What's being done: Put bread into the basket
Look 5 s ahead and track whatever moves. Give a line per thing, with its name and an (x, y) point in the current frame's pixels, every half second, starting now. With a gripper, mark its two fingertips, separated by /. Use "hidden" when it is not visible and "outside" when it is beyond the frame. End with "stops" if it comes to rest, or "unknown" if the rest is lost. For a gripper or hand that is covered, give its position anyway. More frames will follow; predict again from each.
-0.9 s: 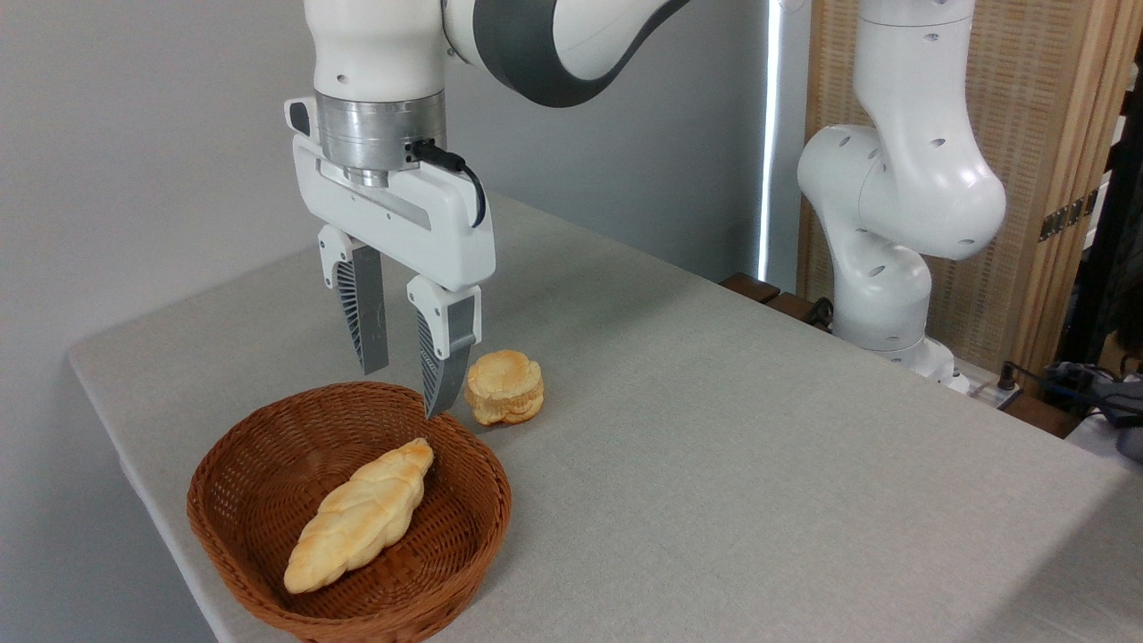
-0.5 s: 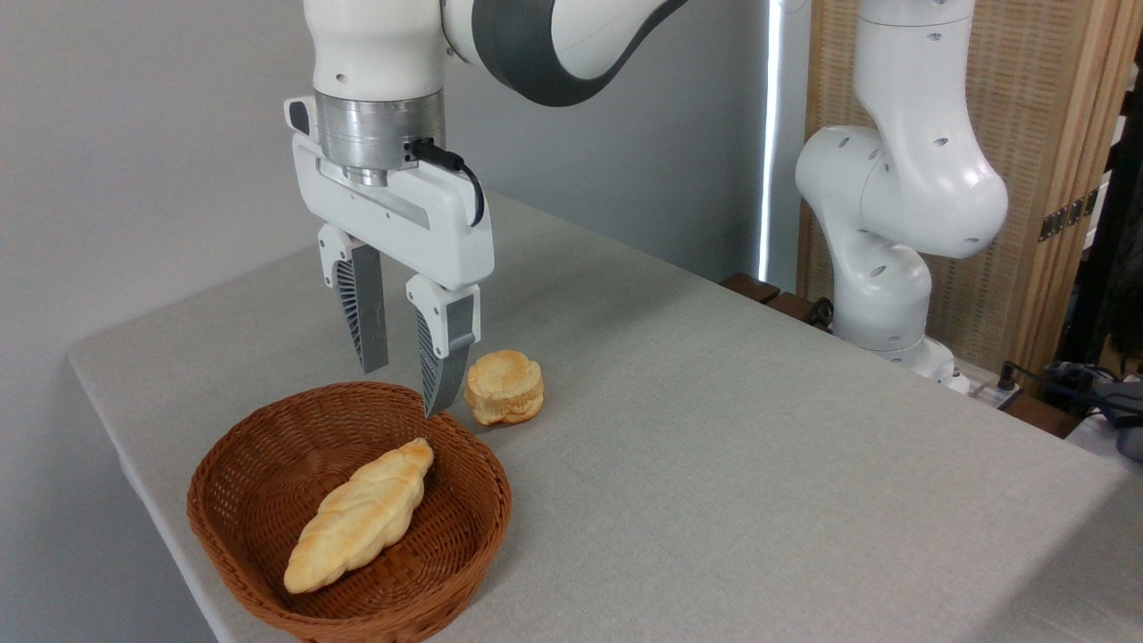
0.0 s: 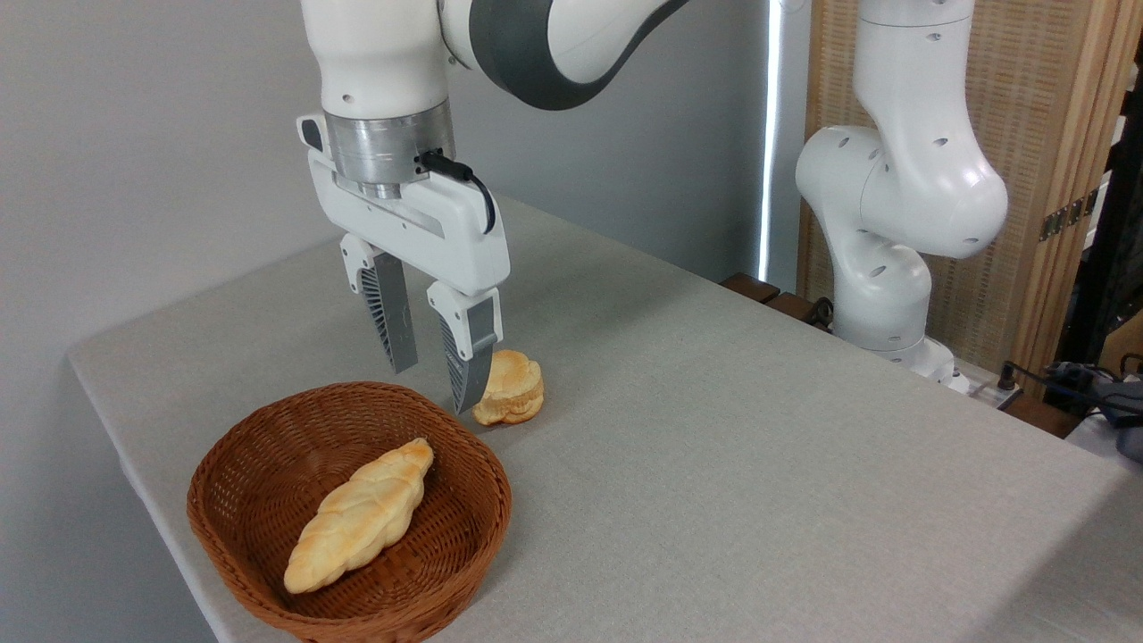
round bread pastry: (504, 388) (504, 388) (504, 388) (504, 388) (504, 388) (504, 388) (504, 389) (504, 389) (504, 389) (478, 364) (410, 340)
robot gripper: (405, 368)/(466, 411) (422, 362)/(477, 403) (445, 354)/(493, 393) (477, 340)/(515, 380) (486, 343)/(514, 382) (495, 363)/(514, 400) (498, 377)/(513, 409) (498, 383)/(511, 411) (495, 378)/(505, 401) (472, 351)/(479, 370) (402, 326)/(413, 345)

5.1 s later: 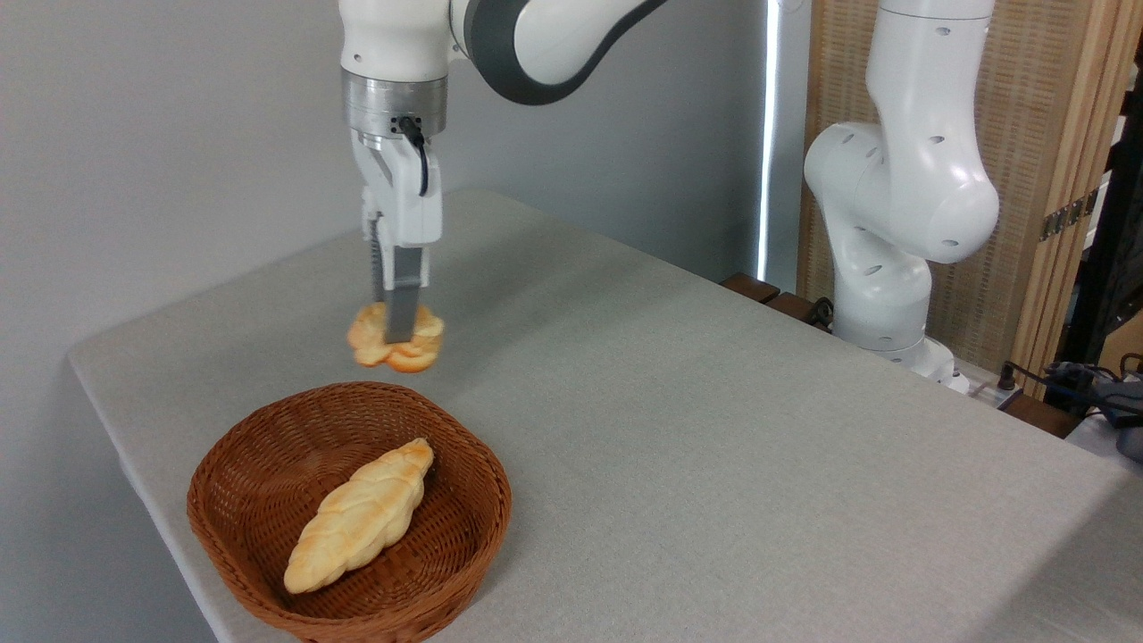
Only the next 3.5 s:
round bread pastry: (395, 336) (332, 388) (330, 411) (327, 435) (325, 454) stops
robot gripper: (386, 321)/(398, 341) (323, 368)/(338, 391) (322, 369)/(346, 402) (321, 370)/(354, 413) (332, 364)/(377, 414) (400, 343)/(452, 389) (413, 352)/(466, 395) (411, 350)/(464, 393)

